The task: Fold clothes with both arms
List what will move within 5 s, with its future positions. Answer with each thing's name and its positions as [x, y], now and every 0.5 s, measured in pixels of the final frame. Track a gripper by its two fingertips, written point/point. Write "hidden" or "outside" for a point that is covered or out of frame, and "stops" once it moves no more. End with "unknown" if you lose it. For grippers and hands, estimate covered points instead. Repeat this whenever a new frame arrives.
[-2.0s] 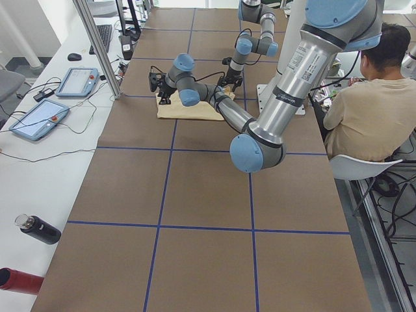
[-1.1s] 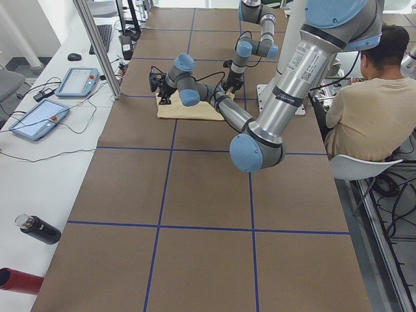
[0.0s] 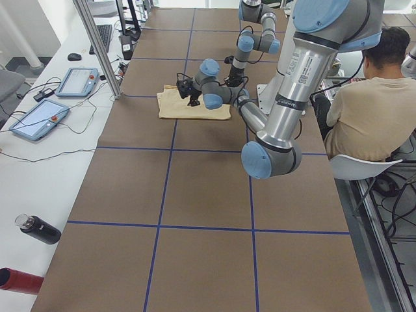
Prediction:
pale yellow garment: [194, 103] [194, 103] [194, 103] [195, 102] [196, 101] [197, 101] [195, 100] [191, 101] [186, 101] stops
robot's left gripper: [189, 105]/[186, 98] [217, 115]/[212, 107] [229, 117]/[224, 111] [232, 119]/[228, 113] [230, 115]/[230, 115] [233, 103]/[233, 103] [229, 89]/[229, 88] [198, 91]/[198, 91] [178, 100]/[178, 100] [170, 108]/[170, 108] [168, 118]/[164, 109]
robot's right gripper: [230, 92]/[230, 92] [230, 92]/[231, 92] [230, 92]/[230, 92] [230, 92]/[230, 92] [230, 92]/[230, 92] [231, 86]/[232, 86] [223, 74]/[224, 74] [196, 77]/[196, 77] [181, 82]/[182, 82] [172, 85]/[173, 85] [155, 80]/[166, 79]

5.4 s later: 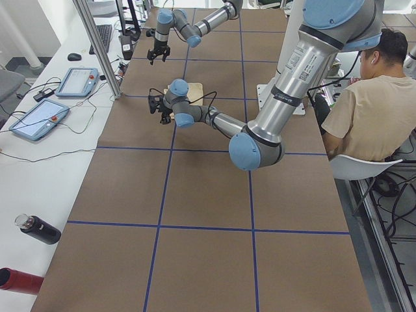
robot's left gripper: [161, 122]/[160, 113] [151, 148]/[156, 132] [142, 188]/[155, 172] [164, 208]/[174, 187] [172, 198]/[183, 178] [172, 189]/[184, 170] [179, 191]/[191, 172] [186, 194]/[197, 174] [187, 198]/[198, 178] stops
robot's right gripper: [152, 65]/[164, 62] [157, 32]/[165, 28] [173, 8]/[176, 2] outside outside outside [204, 2]/outside [208, 4]/outside stops

